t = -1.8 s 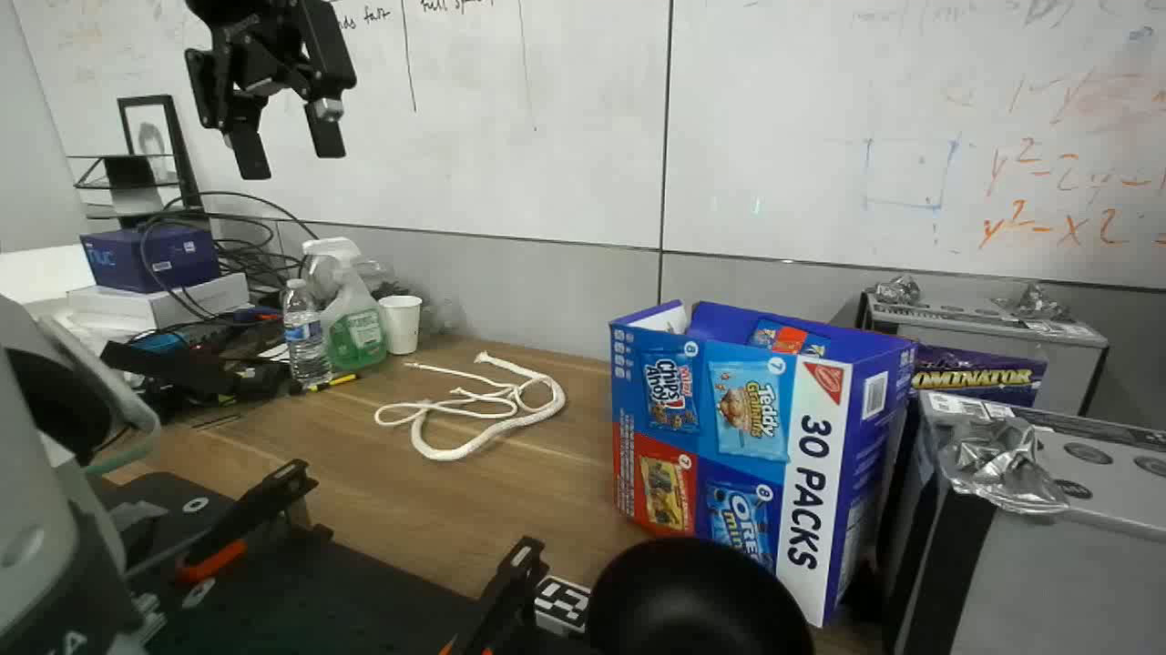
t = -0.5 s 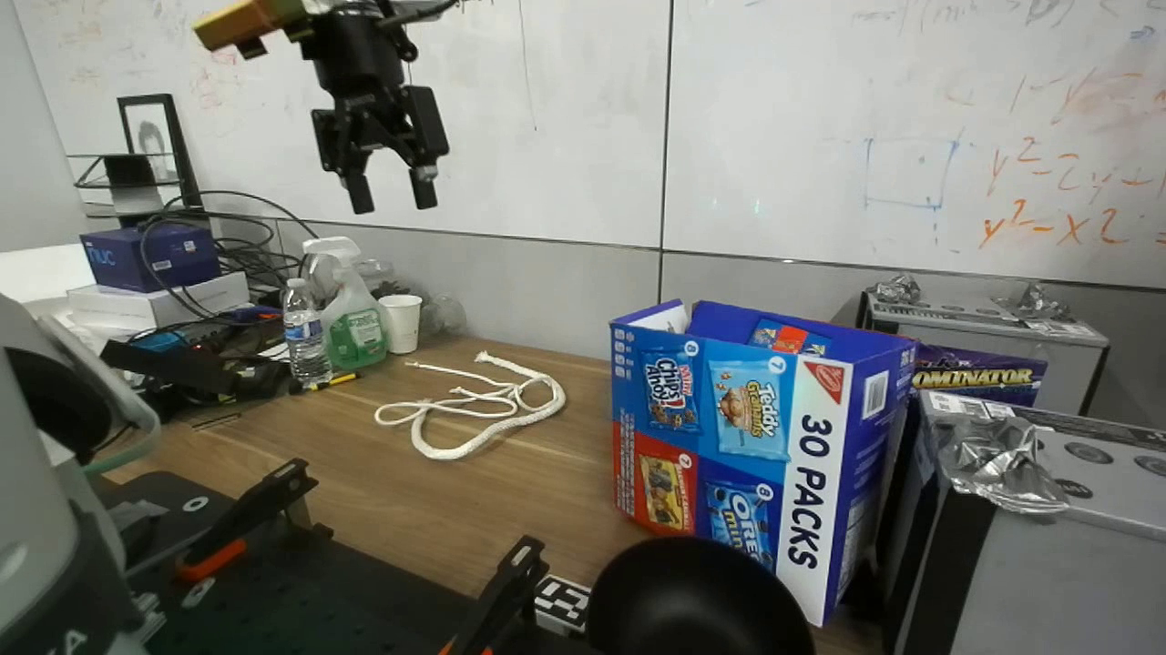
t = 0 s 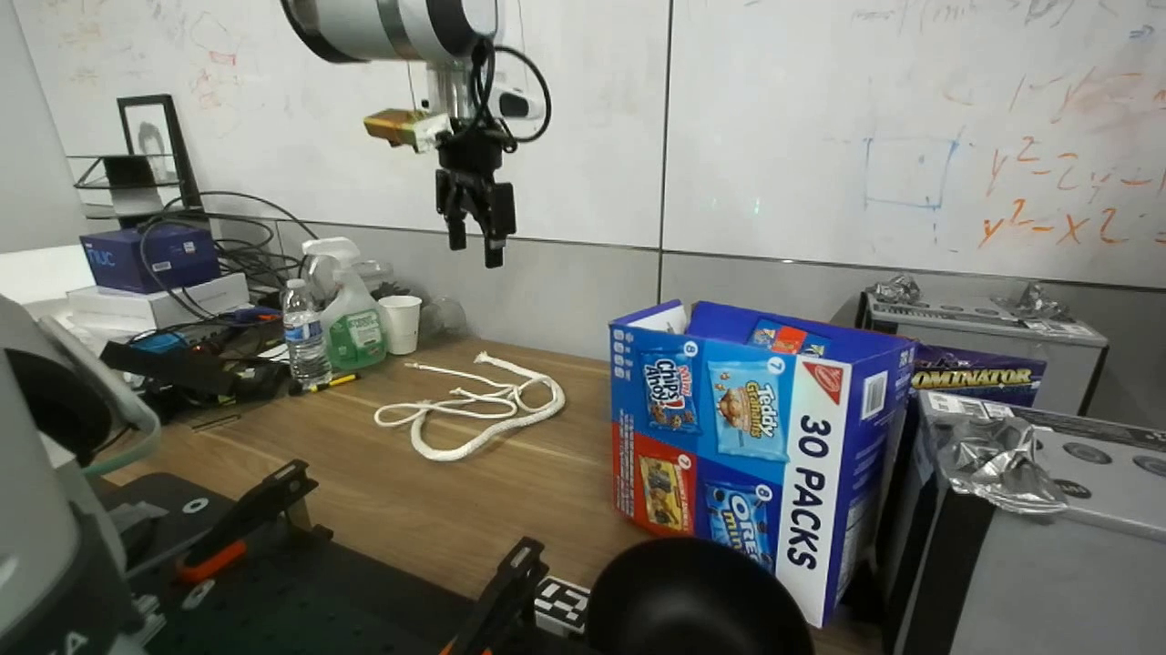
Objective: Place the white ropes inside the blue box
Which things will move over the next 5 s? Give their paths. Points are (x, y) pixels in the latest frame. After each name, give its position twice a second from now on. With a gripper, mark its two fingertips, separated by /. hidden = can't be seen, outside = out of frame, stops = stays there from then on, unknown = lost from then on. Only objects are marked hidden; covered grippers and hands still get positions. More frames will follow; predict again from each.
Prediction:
gripper: (494, 263)/(459, 249) (510, 309)/(497, 288) (506, 348)/(511, 326) (479, 355)/(489, 335) (475, 364)/(487, 345) (492, 387)/(509, 368) (484, 390)/(503, 371) (487, 396)/(511, 375) (500, 405)/(528, 384) stops

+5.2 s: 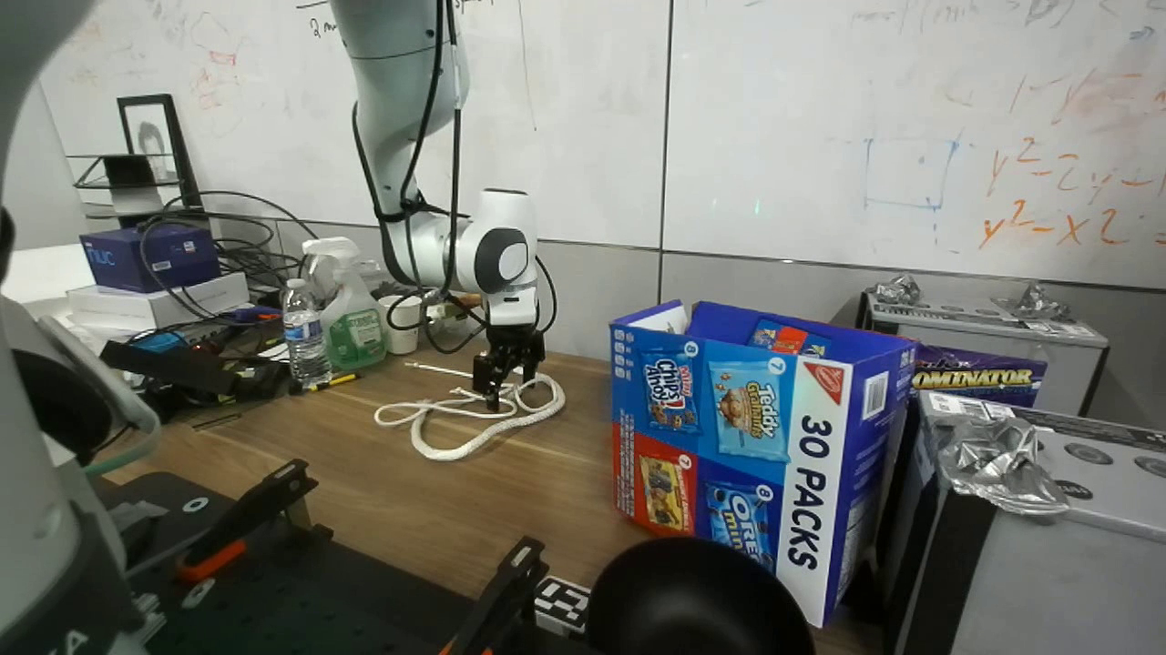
thin white rope: (466, 395) (467, 395) (468, 395) (494, 381) (519, 368) (544, 349) (568, 253) (598, 156) (678, 131) (730, 145) (756, 187)
gripper: (496, 408)/(528, 387) (495, 412)/(528, 390) (497, 412)/(524, 394) (507, 406)/(515, 400) (532, 396)/(533, 394) (572, 318)/(574, 317) (577, 198)/(579, 197) (610, 80)/(612, 80) (697, 37)/(699, 36) (762, 26)/(764, 25) (780, 113)/(780, 112)

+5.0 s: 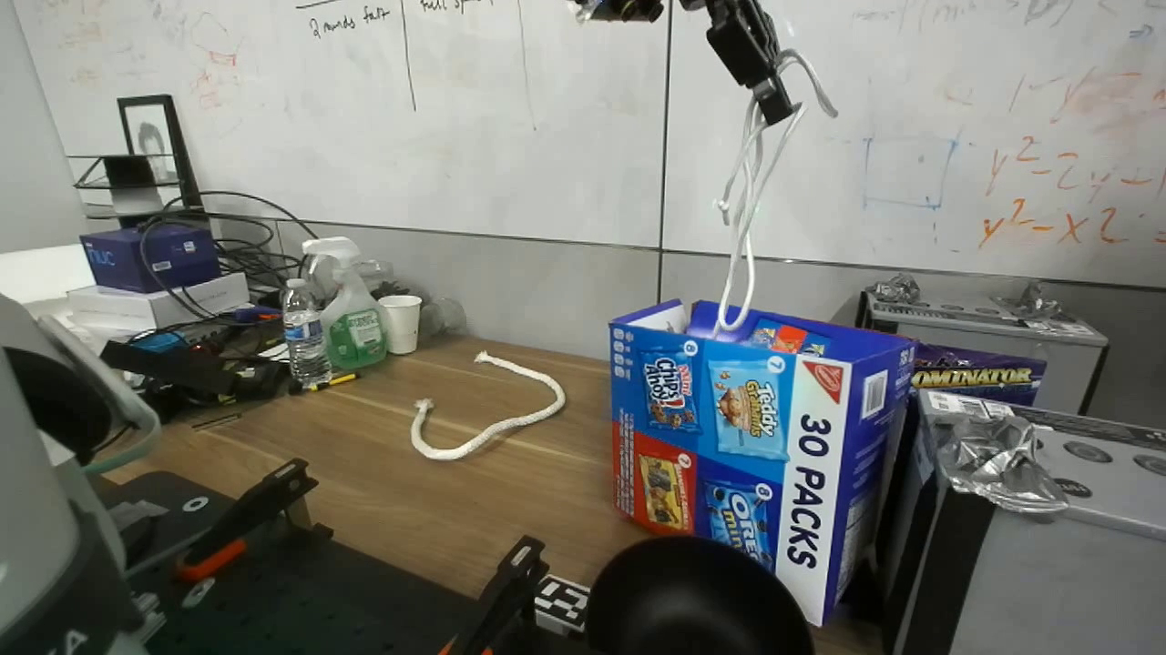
thin white rope: (756, 187) (758, 245) (736, 270) (728, 291) hidden hidden hidden hidden hidden hidden hidden
gripper: (780, 113)/(780, 112) (779, 195)/(779, 195) (753, 230)/(753, 229) (729, 252)/(729, 251) (716, 263)/(713, 255) (672, 238)/(649, 226) (610, 252)/(574, 243) (605, 344)/(559, 332) (592, 385)/(547, 372) (578, 401)/(534, 388) (575, 411)/(533, 397)

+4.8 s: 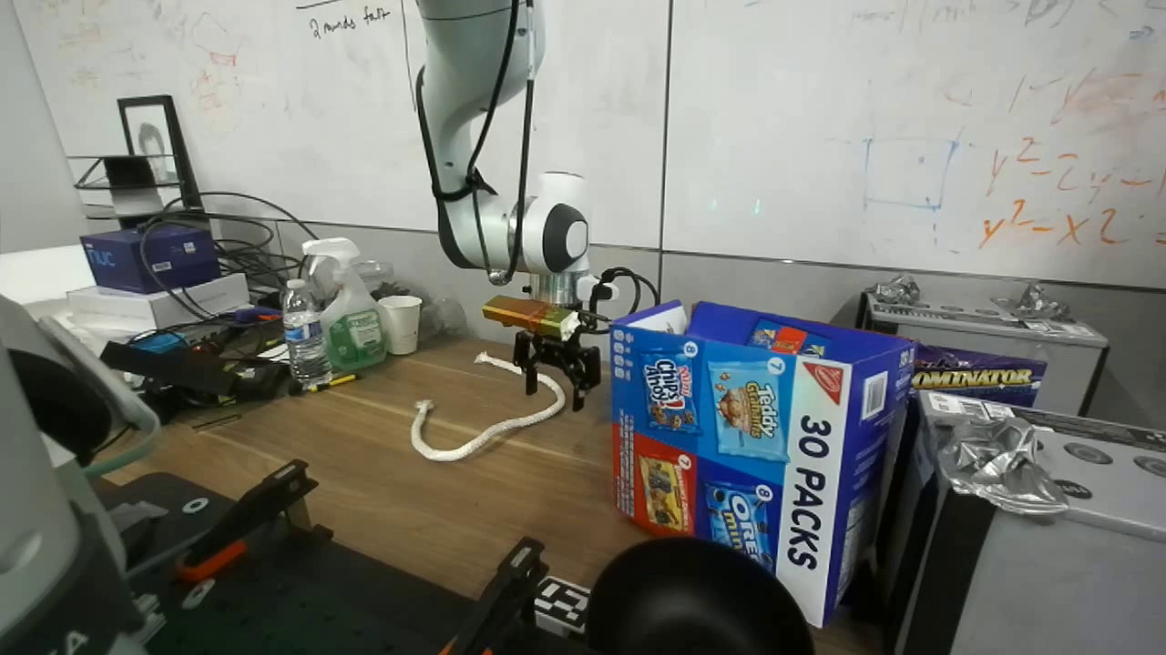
thick white rope: (488, 411) (488, 411) (488, 411) (495, 407) (529, 388) (563, 369) (597, 328) (628, 229) (625, 126) (678, 154) (753, 183)
gripper: (577, 406)/(533, 393) (572, 418)/(530, 403) (573, 420)/(532, 404) (568, 423)/(536, 411) (560, 417)/(552, 414) (597, 374)/(592, 373) (637, 270)/(631, 269) (655, 153)/(649, 154) (649, 20)/(641, 24) (698, 30)/(688, 34) (773, 45)/(763, 51)

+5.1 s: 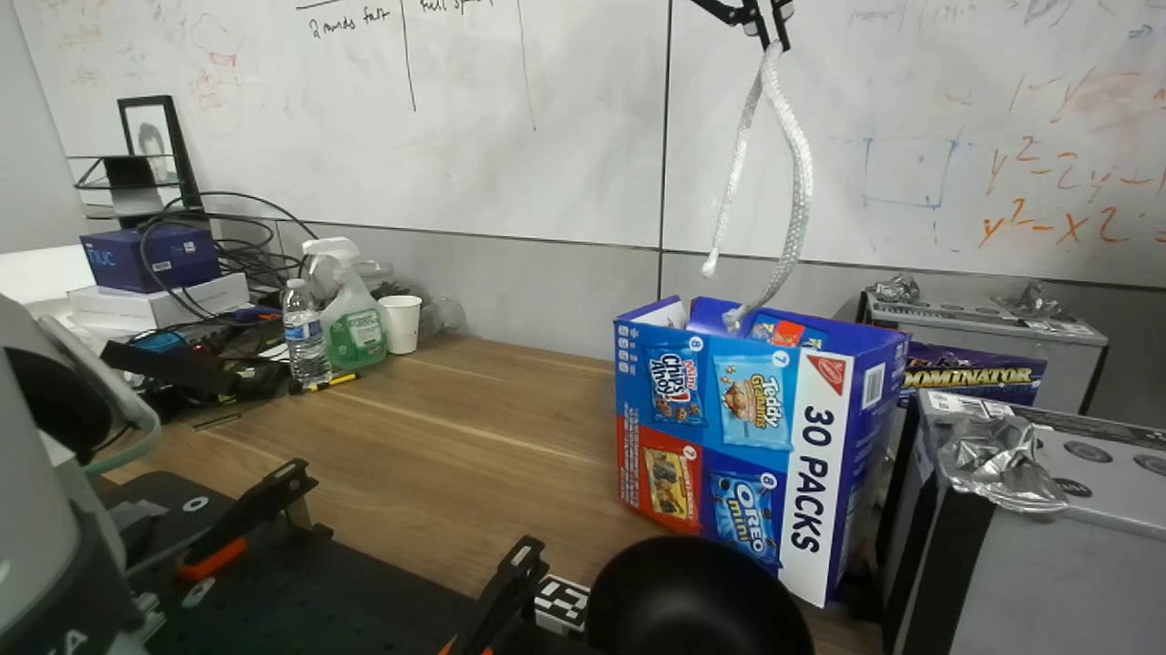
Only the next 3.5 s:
thick white rope: (763, 187) (815, 206) (804, 214) (790, 239) (780, 286) hidden hidden hidden
gripper: (783, 47)/(772, 52) (831, 62)/(819, 68) (810, 82)/(799, 85) (799, 106)/(788, 109) (802, 120)/(764, 129) (824, 109)/(737, 127) (736, 126)/(639, 134) (598, 142)/(518, 148)

